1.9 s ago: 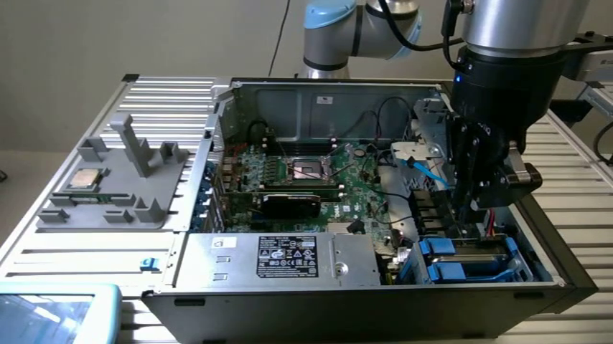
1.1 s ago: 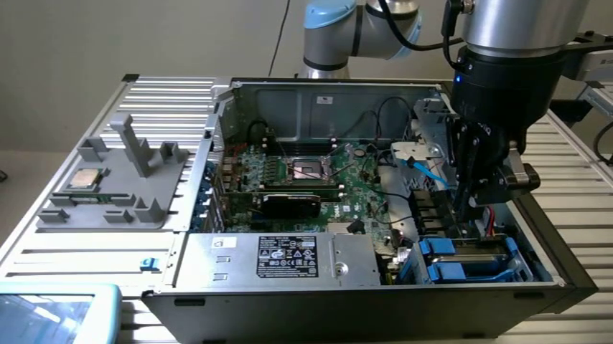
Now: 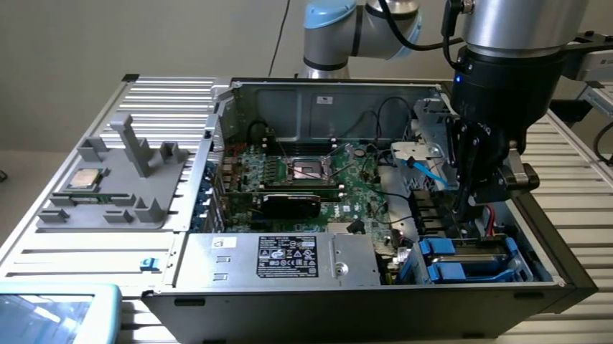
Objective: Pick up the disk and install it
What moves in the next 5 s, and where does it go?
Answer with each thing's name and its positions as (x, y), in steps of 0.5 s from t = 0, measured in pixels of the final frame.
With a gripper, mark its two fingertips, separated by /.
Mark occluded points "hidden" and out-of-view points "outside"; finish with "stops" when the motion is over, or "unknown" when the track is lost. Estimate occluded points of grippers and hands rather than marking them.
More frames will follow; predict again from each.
gripper: (468, 215)/(465, 211) (468, 216)/(466, 212) (467, 218)/(465, 214) (464, 218)/(462, 214) (461, 215)/(459, 212) (460, 216)/(458, 213) (458, 216)/(456, 212) (457, 215)/(455, 212) (455, 216)/(453, 212) stops

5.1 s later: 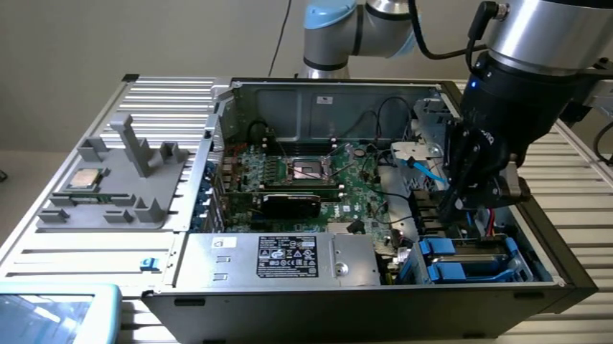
gripper: (454, 216)/(452, 212) (466, 216)/(464, 212) (474, 218)/(472, 214) (475, 220)/(473, 216) (481, 226)/(479, 222) (480, 230)/(478, 226) (479, 233)/(477, 229) (479, 235)/(477, 231) stops

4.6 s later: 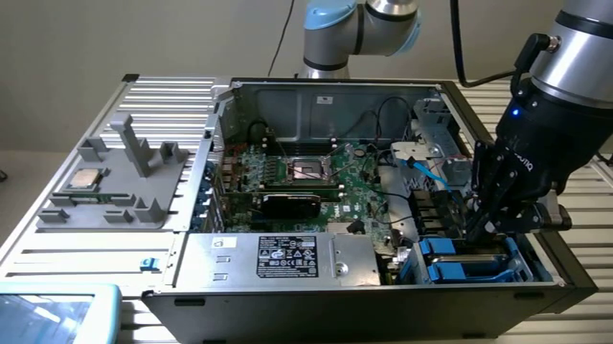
gripper: (479, 237)/(477, 233) (481, 238)/(479, 234) (480, 239)/(478, 235) (479, 240)/(477, 236) (478, 242)/(476, 238) (477, 243)/(475, 239) (477, 243)/(475, 239) (476, 243)/(474, 239) (480, 248)/(472, 234) (486, 244)/(476, 226) (493, 234)/(483, 216)

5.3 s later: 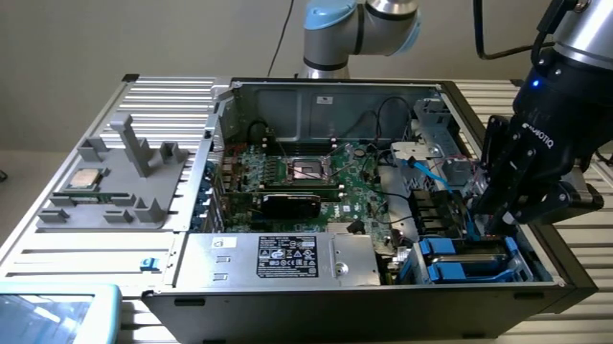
gripper: (498, 229)/(487, 210) (499, 227)/(488, 209) (499, 227)/(488, 209) (499, 227)/(488, 209) (499, 227)/(488, 209) (499, 227)/(488, 209) (499, 227)/(488, 209) (501, 230)/(486, 206) (503, 231)/(486, 204) (499, 225)/(490, 212) (497, 219)/(497, 219)

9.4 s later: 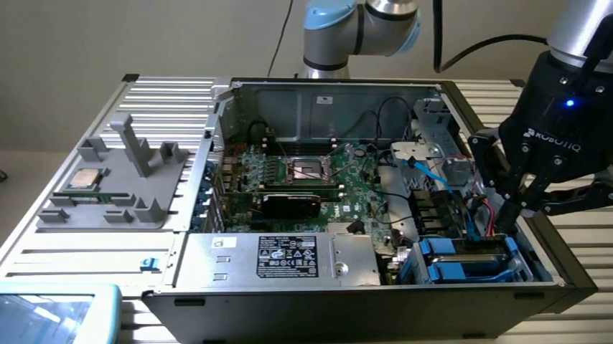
gripper: (504, 223)/(504, 223) (500, 219)/(500, 219) (498, 216)/(498, 215) (497, 216)/(496, 215) (496, 216)/(495, 216) (494, 216)/(494, 216) stops

